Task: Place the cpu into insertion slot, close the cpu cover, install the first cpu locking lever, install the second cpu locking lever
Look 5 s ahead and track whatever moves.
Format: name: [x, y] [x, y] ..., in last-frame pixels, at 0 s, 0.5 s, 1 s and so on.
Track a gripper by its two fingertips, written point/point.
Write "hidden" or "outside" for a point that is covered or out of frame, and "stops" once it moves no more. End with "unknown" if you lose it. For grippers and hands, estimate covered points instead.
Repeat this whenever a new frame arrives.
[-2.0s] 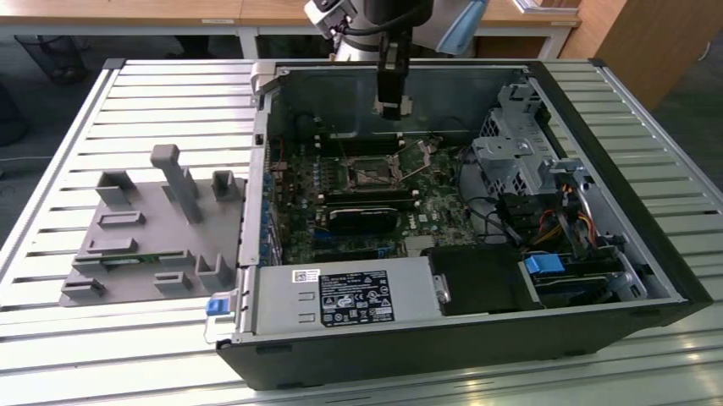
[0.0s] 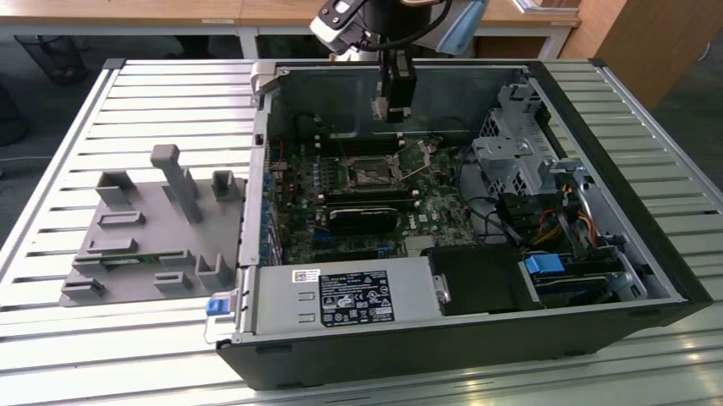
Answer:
square silver CPU: [391, 108] [390, 110] [388, 113] [387, 115] [386, 119] [385, 124] [384, 129] [383, 133] [382, 136] [382, 139] [380, 142]
gripper: [395, 124]/[391, 102] [395, 127]/[389, 105] [394, 129]/[389, 107] [393, 132]/[388, 110] [392, 135]/[387, 114] [392, 140]/[386, 118] [391, 144]/[385, 123] [390, 149]/[385, 127] [390, 153]/[384, 131] [389, 156]/[383, 135] [387, 158]/[382, 137]

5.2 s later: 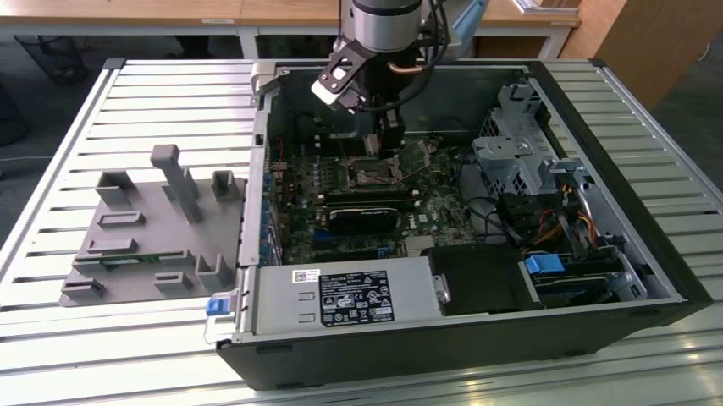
square silver CPU: [380, 143] [378, 146] [377, 149] [376, 151] [375, 154] [375, 157] [374, 159] [373, 163] stops
gripper: [386, 159]/[381, 139] [383, 162]/[379, 141] [381, 166]/[377, 145] [381, 167]/[376, 146] [380, 170]/[376, 150] [378, 173]/[374, 152] [377, 175]/[373, 154] [377, 178]/[373, 157] stops

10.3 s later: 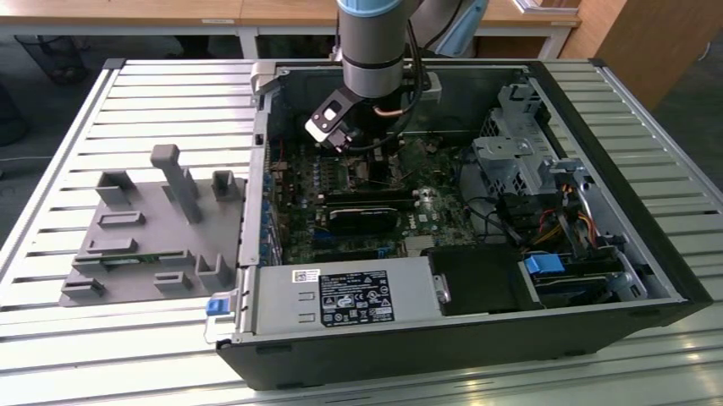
gripper: [375, 187]/[372, 164] [375, 186]/[372, 163] [376, 184]/[372, 160] [376, 181]/[373, 157] [375, 177]/[373, 162] [374, 172]/[374, 167] stops

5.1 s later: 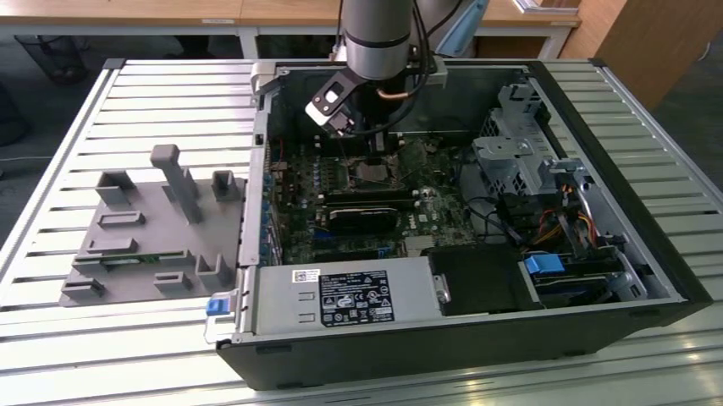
gripper: [375, 166]/[374, 165] [375, 166]/[374, 165] [375, 165]/[375, 164] [375, 165]/[375, 164] [375, 164]/[375, 163] [375, 163]/[375, 162] [375, 161]/[375, 160] [375, 159]/[375, 158] [376, 154]/[376, 153] [376, 149]/[376, 148] [377, 148]/[377, 147]

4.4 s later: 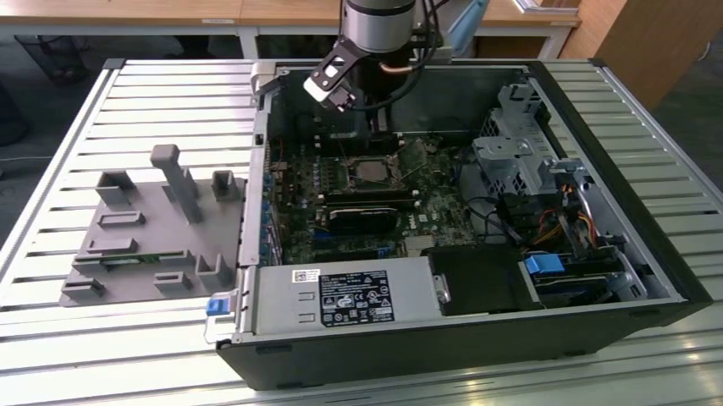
gripper: [376, 150]/[376, 149] [377, 147]/[377, 146] [378, 151]/[377, 150] [383, 152]/[382, 151] [393, 151]/[393, 150] [397, 151]/[397, 150] [404, 151]/[404, 150] [408, 151]/[407, 150] [411, 151]/[411, 150] [417, 150]/[416, 149] [421, 151]/[421, 150]

